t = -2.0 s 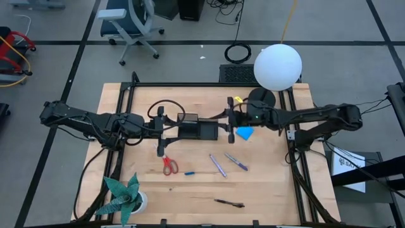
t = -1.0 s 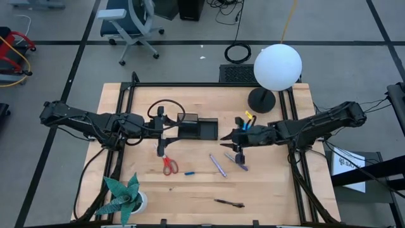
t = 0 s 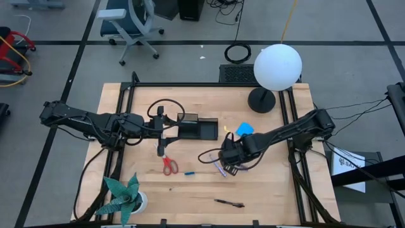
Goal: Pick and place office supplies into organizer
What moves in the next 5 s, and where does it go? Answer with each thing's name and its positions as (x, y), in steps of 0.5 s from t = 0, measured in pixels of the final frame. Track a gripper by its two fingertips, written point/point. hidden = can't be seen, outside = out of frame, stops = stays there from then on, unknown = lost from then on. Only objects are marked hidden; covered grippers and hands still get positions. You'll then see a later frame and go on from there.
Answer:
purple and grey pen: (236, 161) (236, 161) (236, 161) (237, 161) (238, 159) (238, 159) (238, 159) (230, 159) (220, 159) (202, 141) (201, 139)
robot's left gripper: (183, 125)/(184, 137) (183, 125)/(184, 137) (183, 125)/(184, 137) (183, 125)/(184, 137) (183, 125)/(184, 137) (183, 126)/(184, 137) (183, 126)/(184, 137) (183, 126)/(184, 137) (183, 126)/(184, 137) (185, 126)/(185, 137) (196, 130)/(195, 141)
robot's right gripper: (234, 157)/(236, 154) (235, 161)/(236, 159) (235, 164)/(237, 162) (240, 162)/(242, 159) (241, 158)/(243, 156) (242, 159)/(243, 156) (243, 159)/(244, 156) (243, 161)/(243, 160) (219, 161)/(219, 161) (199, 140)/(198, 139) (198, 138)/(197, 137)

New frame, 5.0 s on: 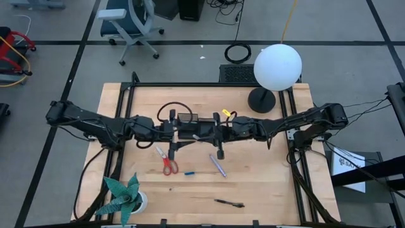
purple and grey pen: (201, 139) (201, 139) (201, 139) (197, 138) (196, 142) (194, 151) (195, 154) (198, 154) (204, 149) (207, 138) (208, 124)
robot's left gripper: (196, 130)/(195, 141) (201, 129)/(201, 141) (201, 135)/(201, 136) (200, 135)/(200, 136) (200, 138)/(200, 139) (199, 148)/(199, 149) (199, 149)/(199, 150) (204, 149)/(204, 150) (204, 136)/(202, 145) (185, 118)/(186, 133) (183, 117)/(185, 132)
robot's right gripper: (198, 138)/(197, 137) (197, 138)/(197, 136) (197, 138)/(197, 136) (199, 141)/(199, 132) (213, 151)/(211, 144) (202, 148)/(199, 153) (196, 154)/(195, 160) (193, 152)/(193, 155) (197, 152)/(197, 153) (203, 130)/(204, 129) (204, 117)/(204, 116)

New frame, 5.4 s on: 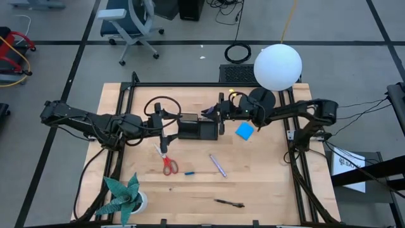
purple and grey pen: (208, 112) (202, 114) (196, 117) (190, 118) stops
robot's right gripper: (201, 113)/(201, 111) (191, 115)/(191, 114) (191, 114)/(191, 113) (191, 114)/(192, 108) (193, 114)/(194, 108) (205, 123)/(205, 116) (214, 152)/(212, 144) (214, 163)/(211, 156) (199, 161)/(197, 154) (193, 161)/(192, 154) (198, 167)/(196, 160)

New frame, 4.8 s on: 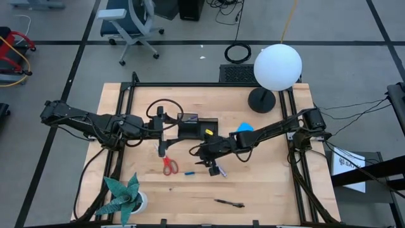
blue pen cap: (189, 174) (189, 174) (189, 174) (189, 174) (189, 174) (190, 174) (192, 171) (195, 164) (198, 157) (202, 140) (203, 133)
robot's right gripper: (195, 163)/(193, 156) (198, 169)/(196, 162) (194, 173)/(192, 167) (191, 177)/(189, 171) (190, 175)/(189, 171) (190, 175)/(190, 174) (191, 173)/(191, 173) (193, 166)/(193, 165) (199, 160)/(198, 160) (205, 139)/(205, 138) (204, 134)/(204, 134)

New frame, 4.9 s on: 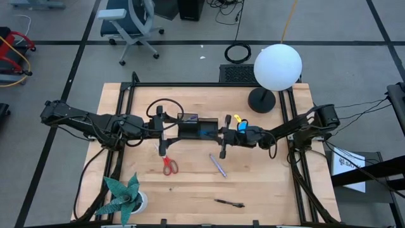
blue pen cap: (204, 133) (200, 133) (198, 125) (194, 125) (192, 128) (192, 130) stops
robot's right gripper: (204, 134)/(204, 133) (201, 134)/(201, 133) (199, 124)/(199, 124) (195, 126)/(195, 125) (193, 129)/(193, 128) (193, 130)/(193, 130) (193, 131)/(193, 128) (191, 132)/(192, 128) (192, 135)/(193, 131) (199, 141)/(199, 137) (203, 150)/(202, 146)

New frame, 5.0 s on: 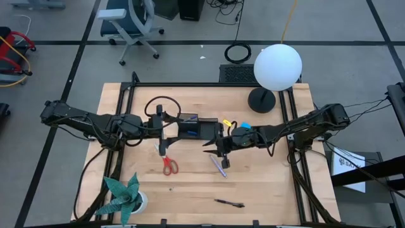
robot's right gripper: (203, 150)/(202, 146) (205, 151)/(205, 147) (214, 160)/(213, 157) (224, 172)/(224, 168) (236, 185)/(236, 181) (232, 198)/(233, 194) (234, 207)/(235, 203) (232, 204)/(232, 199) (230, 205)/(230, 201) stops

